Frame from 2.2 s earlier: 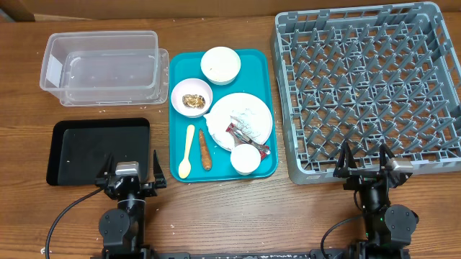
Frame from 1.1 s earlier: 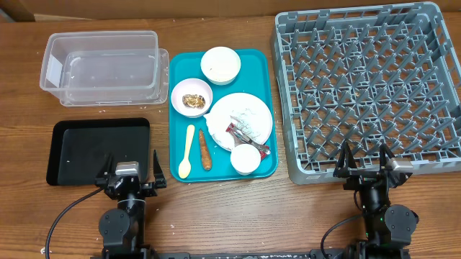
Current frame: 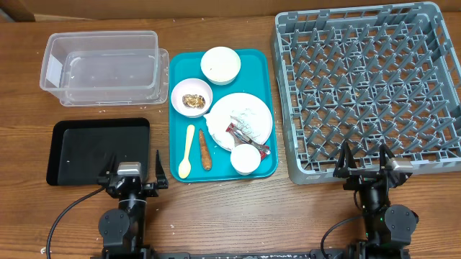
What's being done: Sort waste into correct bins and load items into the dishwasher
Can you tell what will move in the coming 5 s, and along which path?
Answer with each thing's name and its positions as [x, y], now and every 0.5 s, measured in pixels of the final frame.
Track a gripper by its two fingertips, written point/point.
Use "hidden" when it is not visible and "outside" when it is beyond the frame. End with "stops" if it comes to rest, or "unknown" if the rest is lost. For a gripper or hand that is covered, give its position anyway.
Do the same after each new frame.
crumpled white napkin: [232, 127] [232, 127] [232, 127] [232, 127] [233, 127] [233, 127] [235, 125] [220, 102] [125, 50] [115, 73] [115, 73]
red foil wrapper: [248, 140] [248, 140] [248, 140] [248, 140] [247, 139] [246, 137] [247, 132] [233, 104] [142, 53] [124, 77] [127, 80]
robot's left gripper: [118, 153]/[157, 152] [123, 135]/[165, 142] [160, 82]/[197, 94] [209, 90]/[240, 103] [224, 122]/[257, 129] [220, 127]/[252, 131] [235, 127]/[235, 127] [234, 78]/[234, 78] [110, 44]/[110, 44] [88, 58]/[121, 46] [107, 50]/[140, 41]
robot's right gripper: [345, 142]/[382, 144] [355, 136]/[396, 136] [362, 111]/[404, 117] [357, 110]/[397, 116] [356, 113]/[396, 119] [355, 115]/[395, 121] [355, 115]/[395, 121] [355, 115]/[395, 121] [354, 115]/[394, 121] stops

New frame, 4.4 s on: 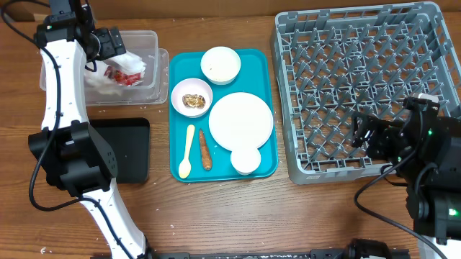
pink bowl: [192, 98] [192, 98] [192, 98] [192, 98] [192, 98] [192, 98] [189, 101] [171, 110] [130, 127] [122, 131] [121, 131]
brown food chunk: [193, 101] [193, 101] [193, 101] [193, 101] [193, 101] [193, 101] [191, 105] [171, 114] [127, 131] [121, 141] [123, 150]
robot's left gripper: [89, 58]/[121, 47] [96, 42]/[129, 32] [156, 68]/[186, 65] [210, 90]/[231, 93] [207, 97]/[221, 98] [209, 98]/[218, 99] [210, 103]/[211, 103] [201, 100]/[201, 100] [138, 115]/[138, 115] [124, 125]/[124, 125] [107, 124]/[107, 124]
robot's right gripper: [353, 115]/[393, 121] [352, 114]/[391, 121] [352, 115]/[391, 122] [350, 117]/[388, 124] [346, 119]/[383, 126] stops

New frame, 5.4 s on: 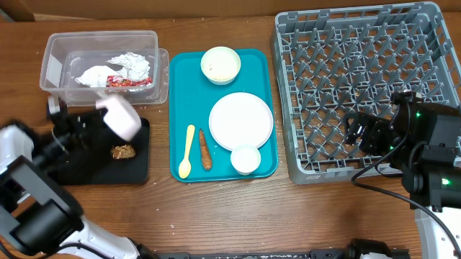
pink bowl: [120, 117] [164, 80] [188, 93] [185, 101] stops
white bowl: [220, 65] [220, 65] [220, 65] [220, 65] [220, 65] hidden hidden hidden [215, 70] [189, 61] [151, 85]
white rice: [220, 67] [220, 67] [220, 67] [220, 67] [220, 67] hidden hidden hidden hidden hidden [143, 95]
robot's left gripper: [107, 107]/[107, 107] [189, 81]/[189, 81] [201, 100]/[202, 100] [187, 94]/[216, 101] [209, 47]/[232, 62] [224, 71]/[238, 84] [230, 76]/[236, 82] [231, 79]/[235, 83] [229, 79]/[229, 79] [217, 64]/[217, 64] [172, 85]/[172, 85]

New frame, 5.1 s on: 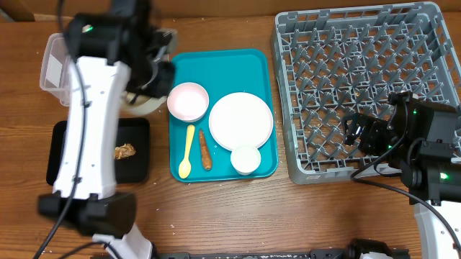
white bowl: [143, 94] [124, 114] [105, 133] [95, 133] [92, 115] [170, 50] hidden hidden [213, 72] stops
white rice: [143, 95] [123, 123] [103, 152] [93, 163] [92, 159] stops
robot's left gripper: [164, 93]/[164, 93] [114, 123]/[114, 123] [88, 130]/[88, 130] [88, 132]/[88, 132] [82, 118]/[82, 118] [185, 44]/[185, 44] [233, 62]/[233, 63] [231, 70]/[231, 70] [226, 77]/[233, 81] [214, 68]/[232, 75] [198, 91]/[216, 95]

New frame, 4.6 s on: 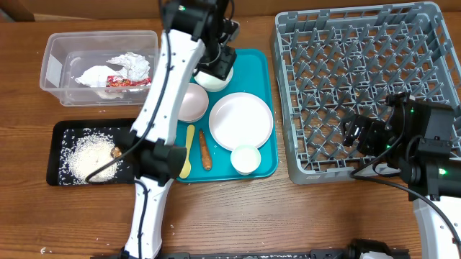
orange carrot: [205, 150] [205, 150] [204, 151] [203, 153] [178, 140] [116, 141] [92, 154] [103, 161] stops
robot's left gripper: [210, 68]/[228, 74] [195, 106]/[212, 110] [200, 155]/[213, 155] [204, 155]/[206, 155] [194, 137]/[197, 138] [97, 137]/[101, 135] [98, 160]/[100, 157] [104, 173]/[115, 159] [141, 133]/[158, 126] [222, 132]/[242, 143] [227, 145]/[230, 146]

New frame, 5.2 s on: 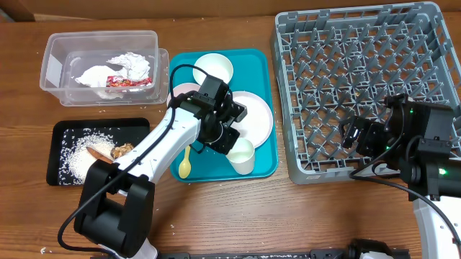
white cup: [241, 155] [242, 127] [238, 104] [236, 102] [242, 98] [284, 92] [342, 113] [339, 139] [336, 152] [334, 156] [334, 156]
robot's left gripper: [231, 146]/[231, 146] [229, 121]/[229, 121] [225, 99]/[225, 99] [225, 99]/[225, 99] [226, 99]/[226, 98] [222, 107]/[227, 106] [194, 110]/[205, 111] [190, 111]/[201, 112] [196, 113]/[208, 114] [209, 118]/[220, 121] [194, 116]/[208, 118]
robot's right gripper: [341, 125]/[376, 133] [320, 113]/[347, 113] [265, 114]/[281, 99] [236, 116]/[247, 102] [236, 110]/[243, 99] [290, 95]/[302, 93] [347, 117]/[370, 126] [339, 137]/[362, 145] [330, 131]/[360, 141] [299, 110]/[331, 114] [277, 100]/[312, 102]

